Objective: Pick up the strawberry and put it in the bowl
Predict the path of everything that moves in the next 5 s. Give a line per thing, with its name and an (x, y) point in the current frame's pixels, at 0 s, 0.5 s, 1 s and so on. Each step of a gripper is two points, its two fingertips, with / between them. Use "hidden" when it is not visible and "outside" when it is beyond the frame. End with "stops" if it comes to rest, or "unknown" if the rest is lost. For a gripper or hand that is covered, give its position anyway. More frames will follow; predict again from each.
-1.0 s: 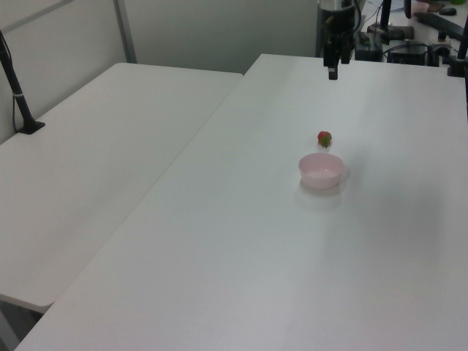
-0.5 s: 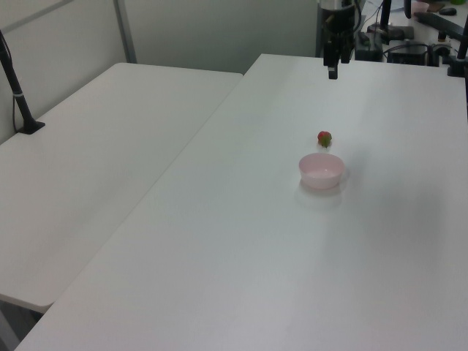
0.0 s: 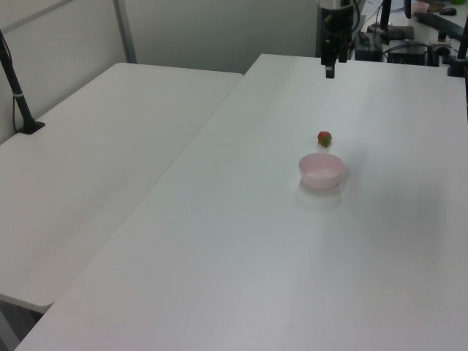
gripper: (342, 63)/(331, 78) (340, 58)/(325, 71) (341, 87)/(318, 97) (344, 101)/(318, 108) (346, 115)/(320, 121) (338, 134)/(312, 140) (330, 139)/(313, 143) (328, 138)/(314, 141) (329, 126)/(314, 129) (333, 132)/(316, 137) (330, 136)/(319, 140)

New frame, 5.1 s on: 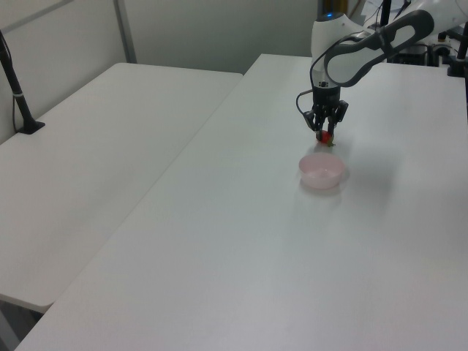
red strawberry: (325, 137) (324, 138) (324, 138) (325, 138) (325, 138) (325, 138) (325, 138) (326, 137) (326, 136) (323, 133) (314, 135)
gripper: (330, 136)/(320, 139) (331, 135)/(318, 140) (334, 135)/(318, 141) (333, 137)/(320, 142) (333, 137)/(320, 142) (330, 133)/(318, 138) (331, 134)/(319, 139) (333, 136)/(321, 141) (333, 138)/(322, 142) (330, 130)/(319, 135) (317, 129)/(306, 134)

